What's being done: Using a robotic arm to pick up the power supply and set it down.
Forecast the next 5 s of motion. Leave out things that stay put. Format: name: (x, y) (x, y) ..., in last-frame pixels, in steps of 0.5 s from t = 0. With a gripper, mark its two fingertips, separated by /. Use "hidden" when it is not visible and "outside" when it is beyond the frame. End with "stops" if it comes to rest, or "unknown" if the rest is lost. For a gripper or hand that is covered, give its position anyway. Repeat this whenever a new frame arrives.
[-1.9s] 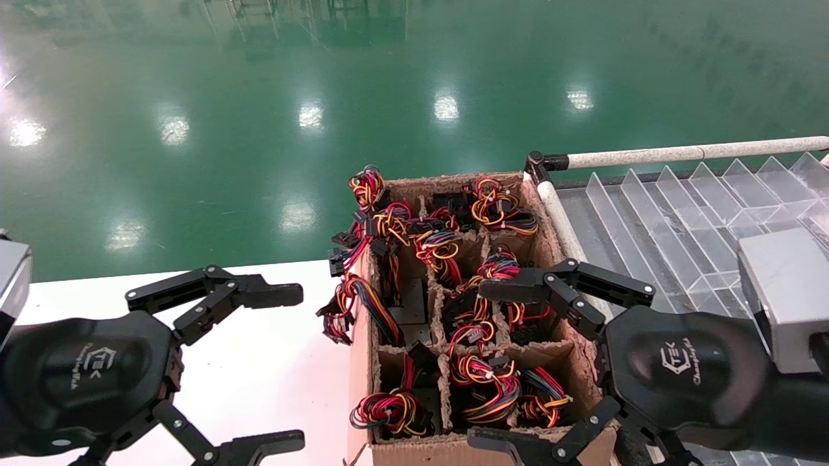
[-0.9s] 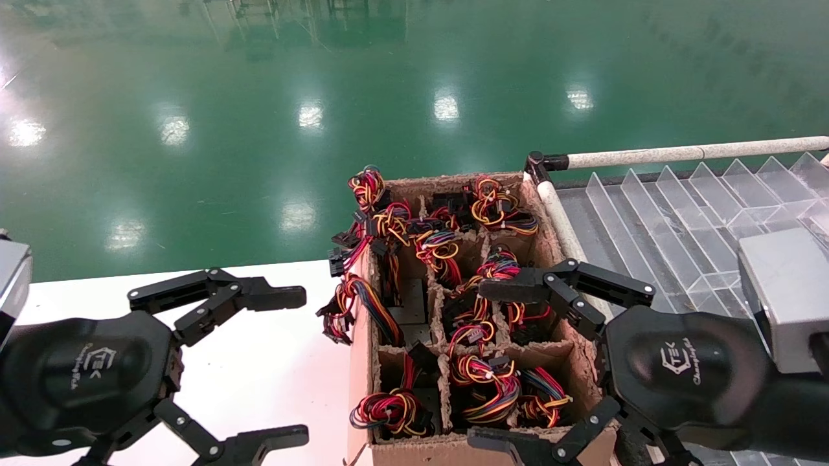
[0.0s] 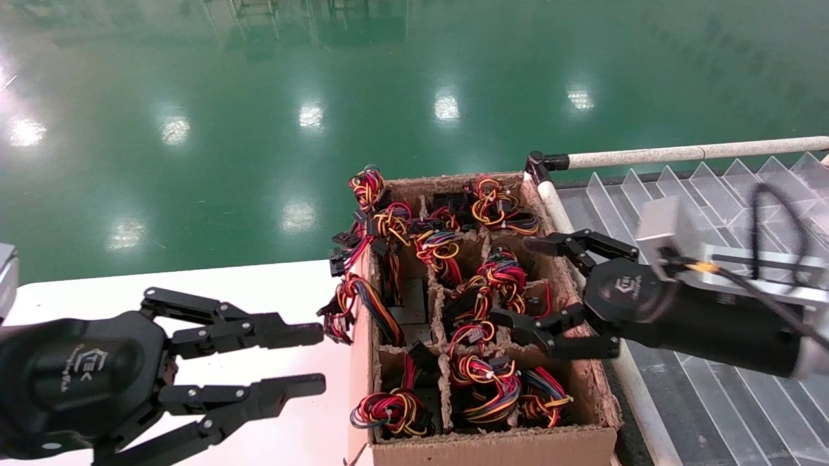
grey power supply with cables: (522, 315) (522, 315) (522, 315) (522, 313) (523, 308) (546, 241) (568, 174) (591, 107) (632, 148) (623, 168) (612, 156)
robot's left gripper: (279, 404)/(279, 352) (282, 383)/(282, 369) stops
robot's right gripper: (496, 334)/(516, 275) (495, 318)/(516, 272) (493, 310)/(511, 276) (493, 304)/(501, 288) (505, 279)/(507, 273) (524, 200)/(527, 194) (554, 71)/(557, 63) outside (660, 33)/(664, 26) (640, 74)/(643, 68) (631, 57)/(634, 51)

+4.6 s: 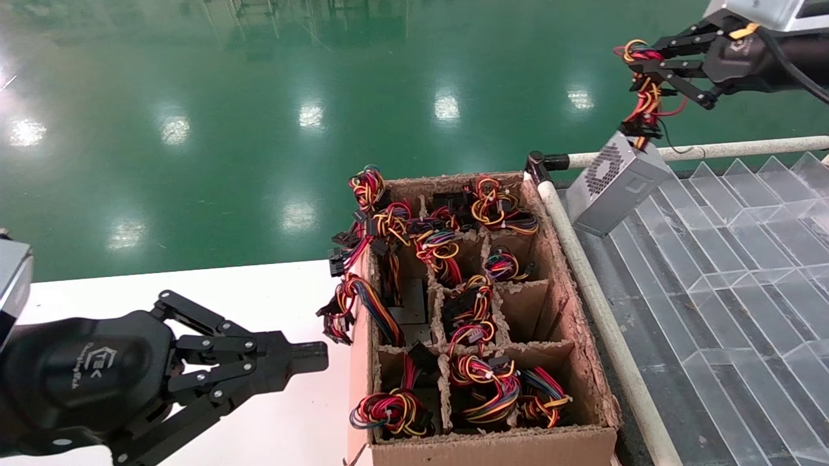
grey power supply with cables: (622, 172) (610, 152) (592, 153) (581, 162) (579, 165) stops
robot's left gripper: (282, 379)/(282, 373) (282, 379)/(282, 373) (282, 379)/(282, 373) (282, 379)/(282, 373) (282, 379)/(282, 373) (282, 379)/(282, 373) (282, 379)/(282, 373) (282, 379)/(282, 373) (282, 381)/(282, 370) (279, 400)/(279, 354) (267, 433)/(268, 332)
robot's right gripper: (637, 73)/(640, 66) (629, 53)/(632, 47) (600, 52)/(603, 47) (561, 86)/(563, 81) (548, 95)/(550, 89) (548, 84)/(554, 69) (536, 80)/(551, 38) (514, 112)/(539, 57) (499, 161)/(527, 104) (487, 245)/(510, 178) (484, 415)/(490, 307)

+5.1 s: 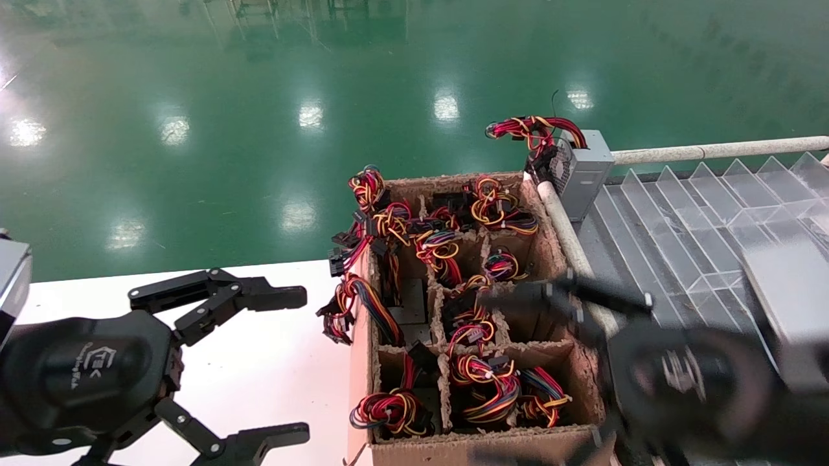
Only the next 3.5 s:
robot's left gripper: (265, 435)/(267, 330) (256, 449)/(259, 322) stops
robot's right gripper: (485, 440)/(488, 324) outside/(486, 355) outside/(487, 343) (487, 464)/(487, 340) stops

